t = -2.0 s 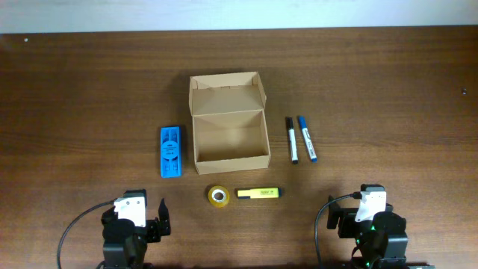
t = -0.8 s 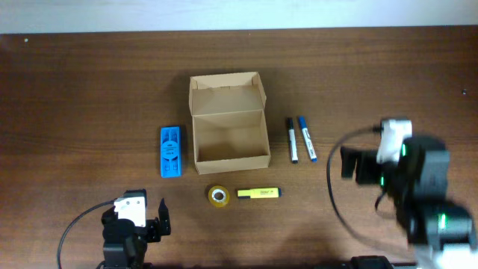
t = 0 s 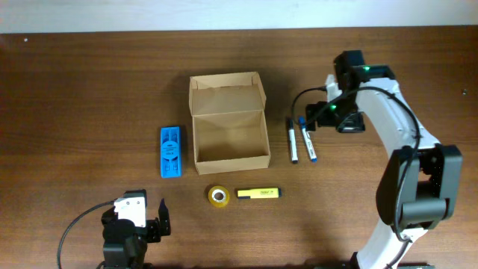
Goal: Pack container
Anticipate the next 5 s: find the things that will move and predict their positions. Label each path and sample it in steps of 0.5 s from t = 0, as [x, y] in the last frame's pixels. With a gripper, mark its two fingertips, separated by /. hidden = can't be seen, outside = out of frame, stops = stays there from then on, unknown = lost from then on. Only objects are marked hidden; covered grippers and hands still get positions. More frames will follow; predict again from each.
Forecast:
blue-capped marker: [307, 138] [307, 138] [307, 138] [302, 137] [278, 134] [255, 130] [238, 133] [230, 139] [231, 142] stops
robot's right gripper: [306, 129]/[338, 130] [302, 135]/[333, 130] [304, 142]/[326, 136] [303, 144]/[313, 140] [310, 140]/[311, 140] [285, 116]/[285, 116] [233, 138]/[234, 135] [230, 145]/[233, 138] [225, 140]/[230, 128] [249, 108]/[280, 93] [298, 120]/[332, 117]

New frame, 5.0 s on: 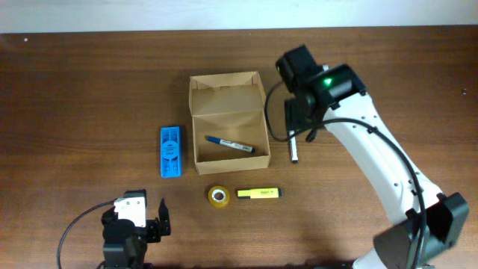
black-capped marker: [292, 140] [292, 140] [292, 140] [292, 140] [293, 140] [298, 143] hidden hidden [223, 151] stops
robot's right gripper: [298, 120]/[332, 117] [292, 137]/[321, 137] [289, 140]/[316, 141] [285, 148]/[304, 148] [293, 149]/[293, 149] [298, 151]/[299, 151] [262, 137]/[263, 137] [240, 139]/[241, 138] [236, 142]/[240, 135] [238, 152]/[255, 119] [272, 199]/[284, 160]

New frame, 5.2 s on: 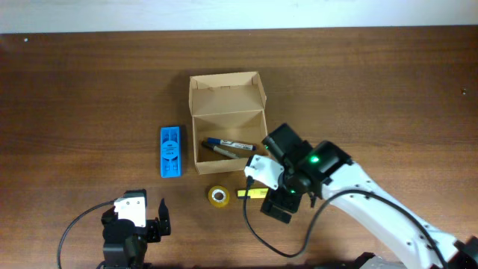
blue-capped marker: [231, 143] [231, 143] [231, 143] [231, 143] [231, 143] [231, 143] [231, 143] [233, 134] stops
yellow highlighter: [259, 193] [259, 193] [259, 193] [258, 197] [255, 202] [235, 203] [226, 142] [240, 143] stops
robot's right gripper: [267, 213]/[279, 178] [259, 218]/[270, 186] [259, 207]/[268, 179] [262, 206]/[268, 185] [262, 210]/[264, 203] [244, 207]/[245, 203] [224, 135]/[229, 125] [230, 144]/[244, 113] [304, 142]/[341, 110] [329, 191]/[371, 166] [329, 191]/[371, 167]

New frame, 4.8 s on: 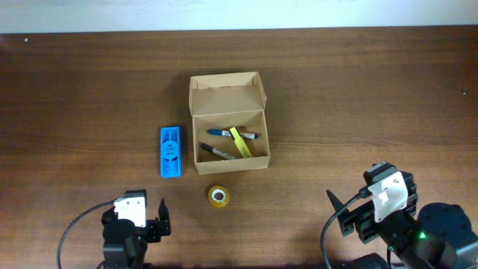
blue whiteboard eraser: [170, 152] [170, 152] [170, 152] [170, 152] [170, 151] [169, 146] [168, 141] [179, 137] [209, 135] [228, 136] [226, 143]
robot's left gripper: [124, 204]/[163, 202] [124, 201]/[164, 200] [124, 142]/[167, 143] [142, 141]/[178, 137] [157, 155]/[190, 151] [163, 158]/[184, 155] [167, 154]/[179, 151] [161, 131]/[175, 128] [201, 111]/[216, 113] [223, 128]/[236, 133] [216, 134]/[231, 142]

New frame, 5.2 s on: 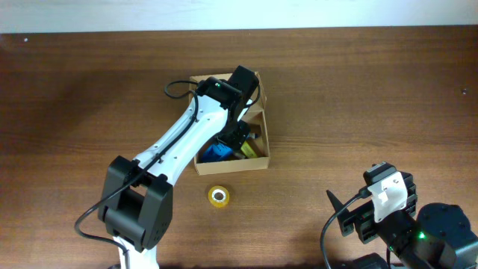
robot's left gripper: [212, 131]/[235, 144] [208, 127]/[243, 140] [215, 165]/[254, 177] [215, 195]/[249, 210] [220, 194]/[252, 210] [223, 193]/[251, 208] [236, 203]/[241, 206] [253, 221]/[255, 222] [265, 158]/[268, 159] [228, 136]/[230, 136] [215, 140]/[236, 139]

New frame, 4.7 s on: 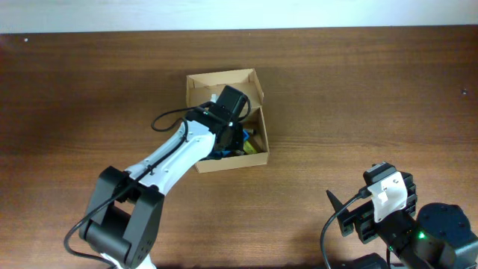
robot's left gripper: [226, 141]/[229, 140] [209, 138]/[243, 137] [211, 120]/[249, 118] [217, 115]/[239, 114] [229, 110]/[229, 110] [209, 100]/[209, 100] [200, 97]/[200, 97] [216, 103]/[216, 103] [220, 106]/[220, 106] stops
robot's right gripper: [329, 191]/[371, 167] [329, 191]/[371, 167] [329, 191]/[371, 167] [329, 191]/[371, 167] [326, 184]/[369, 161] [329, 118]/[370, 125] [318, 106]/[358, 113] [318, 114]/[358, 120] [293, 116]/[328, 117] [279, 128]/[285, 126] [285, 121]/[285, 121]

